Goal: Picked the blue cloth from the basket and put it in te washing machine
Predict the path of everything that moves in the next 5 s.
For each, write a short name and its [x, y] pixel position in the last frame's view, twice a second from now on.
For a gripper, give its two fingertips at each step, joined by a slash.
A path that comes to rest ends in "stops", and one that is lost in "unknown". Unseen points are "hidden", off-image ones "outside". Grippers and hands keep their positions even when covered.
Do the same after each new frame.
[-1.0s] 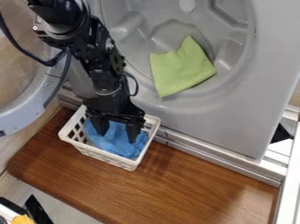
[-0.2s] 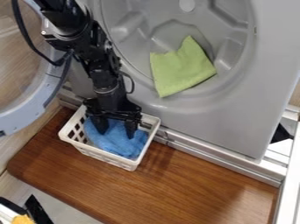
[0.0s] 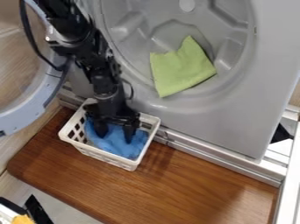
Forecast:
blue cloth: [116, 137] [116, 142] [118, 140] [121, 130] [124, 120] [135, 91] [158, 61] [175, 58] [180, 58] [183, 60] [183, 60]
black robot gripper: [102, 137]/[128, 143] [106, 145]/[127, 151] [110, 140]/[123, 144] [113, 126]/[123, 129] [117, 112]/[122, 115] [126, 89]/[130, 91] [150, 59]/[154, 61] [166, 56]/[172, 58] [166, 56]/[179, 58] [161, 63]/[186, 64] [157, 62]/[186, 64]

